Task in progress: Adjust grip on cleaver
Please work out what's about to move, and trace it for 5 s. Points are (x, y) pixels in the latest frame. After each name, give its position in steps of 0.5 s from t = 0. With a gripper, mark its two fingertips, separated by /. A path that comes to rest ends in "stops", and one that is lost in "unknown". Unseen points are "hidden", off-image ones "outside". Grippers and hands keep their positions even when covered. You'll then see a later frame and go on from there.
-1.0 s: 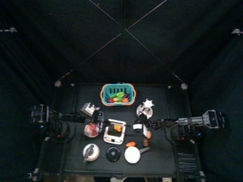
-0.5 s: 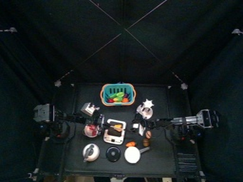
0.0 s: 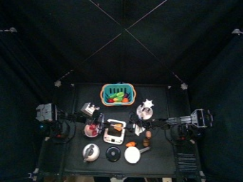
toy cleaver: (121, 127) (120, 126) (120, 126) (119, 125) (119, 124) (119, 124) (120, 124) (120, 125) (118, 125) (118, 124) (117, 123)
robot's left gripper: (114, 125)/(113, 128) (113, 125)/(113, 127) (113, 125)/(113, 127) (113, 123)/(112, 129) (112, 120)/(111, 128) (112, 121)/(111, 128) (112, 120)/(110, 128) (109, 118)/(108, 126) (110, 119)/(109, 127) (108, 120)/(107, 128) (110, 120)/(109, 127)
robot's right gripper: (126, 131)/(127, 124) (126, 132)/(127, 125) (126, 131)/(127, 128) (126, 129)/(126, 127) (126, 129)/(126, 127) (126, 127)/(126, 126) (127, 126)/(127, 124) (128, 127)/(129, 126) (127, 128)/(127, 126) (128, 127)/(128, 125) (127, 126)/(127, 124)

